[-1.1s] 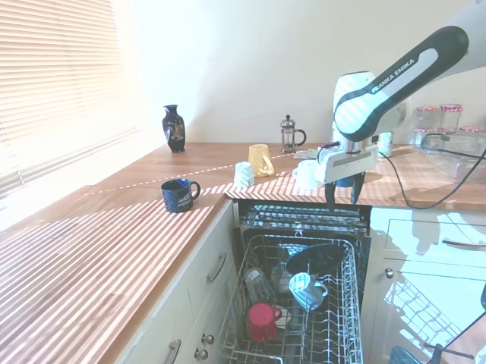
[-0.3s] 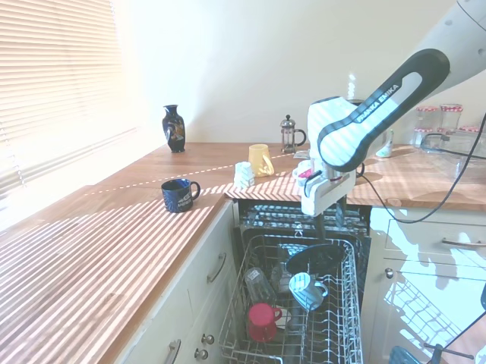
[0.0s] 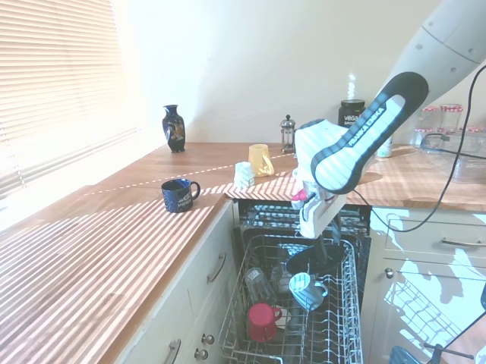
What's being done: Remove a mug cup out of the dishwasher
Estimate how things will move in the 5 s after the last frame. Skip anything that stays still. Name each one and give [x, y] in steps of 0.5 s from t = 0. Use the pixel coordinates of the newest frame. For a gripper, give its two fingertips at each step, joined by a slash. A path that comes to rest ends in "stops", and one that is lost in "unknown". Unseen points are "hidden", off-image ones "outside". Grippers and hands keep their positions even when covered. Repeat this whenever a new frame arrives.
gripper: [336, 240]/[324, 256] [325, 260]/[318, 280] [329, 267]/[328, 289] [314, 270]/[313, 291] [316, 274]/[315, 295] [317, 281]/[319, 304] [321, 284]/[325, 308] [315, 281]/[316, 304] [318, 281]/[318, 301] [321, 288]/[322, 297] [321, 290]/[321, 292]

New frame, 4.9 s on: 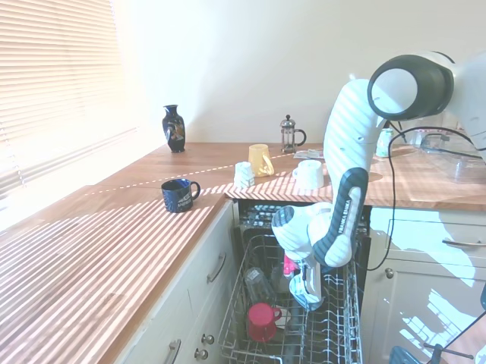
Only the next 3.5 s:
light blue mug: [308, 292] [292, 280] [276, 269] [266, 239] [260, 197] [259, 173] [266, 174] [272, 175]
gripper: [322, 290]/[322, 292] [310, 285]/[310, 286] [289, 268]/[289, 269] [273, 238]/[273, 239] [264, 189]/[263, 190] [277, 167]/[277, 168] [282, 172]/[281, 173] [286, 177]/[285, 178]

